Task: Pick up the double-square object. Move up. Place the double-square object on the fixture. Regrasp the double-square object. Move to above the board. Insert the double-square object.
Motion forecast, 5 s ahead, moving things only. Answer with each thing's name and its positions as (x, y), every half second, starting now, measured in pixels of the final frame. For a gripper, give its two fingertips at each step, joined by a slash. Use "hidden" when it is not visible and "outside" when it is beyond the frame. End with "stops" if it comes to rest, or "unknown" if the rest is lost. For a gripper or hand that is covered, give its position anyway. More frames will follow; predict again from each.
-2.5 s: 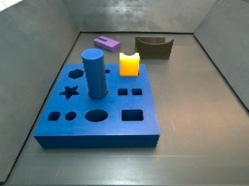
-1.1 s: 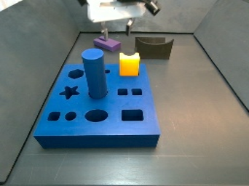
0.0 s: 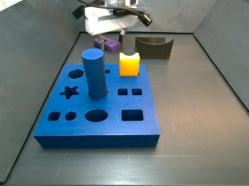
purple double-square block: (107, 43) (107, 43) (107, 43) (106, 44) (106, 45) (105, 42) (105, 31) (105, 24) hidden hidden hidden
gripper: (121, 45)/(105, 50) (119, 46)/(104, 51) (118, 46)/(103, 52) (114, 48)/(107, 51) (114, 48)/(107, 51) (114, 45)/(107, 48) (114, 34)/(106, 37) (114, 24)/(106, 27) (113, 9)/(104, 11) outside/(107, 1) outside

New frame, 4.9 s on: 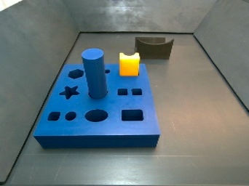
purple double-square block: hidden hidden hidden (151, 1) (156, 3) (156, 14) (155, 27) (155, 40) (155, 43) stops
gripper: outside outside outside (159, 5)/(147, 6) (165, 5)/(153, 6) (163, 12)/(152, 13) (161, 33)/(151, 33) (161, 43)/(151, 42) (168, 40)/(145, 39) (172, 24)/(147, 23) (177, 7)/(149, 5)

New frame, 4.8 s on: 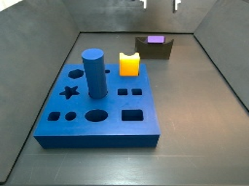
gripper: (174, 12)/(148, 11) (179, 2)/outside (178, 2)/outside (177, 2)/outside outside outside outside (171, 1)/outside (166, 20)/(142, 20) (164, 34)/(141, 35) (164, 42)/(142, 42)

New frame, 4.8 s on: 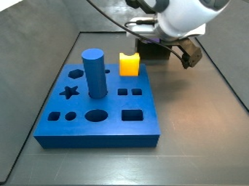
purple double-square block: (155, 44) (157, 35) (158, 27) (161, 19) hidden hidden hidden hidden hidden hidden hidden
gripper: (164, 41)/(142, 41) (160, 42)/(147, 42) (162, 31)/(151, 31) (168, 13)/(157, 13) outside outside outside outside outside outside outside

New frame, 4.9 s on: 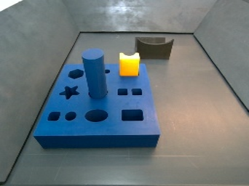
purple double-square block: hidden (128, 2) (142, 20) (132, 45) (132, 63) (134, 73) (134, 73) (134, 73) (132, 75) (130, 79) (128, 82)
gripper: outside outside (154, 15)/(132, 13) (142, 42)/(122, 42) (144, 63)/(125, 63) (143, 69)/(126, 69) (139, 68)/(122, 69) (144, 68)/(126, 68) (140, 69)/(122, 69) (138, 75)/(121, 75) (137, 79)/(121, 79)

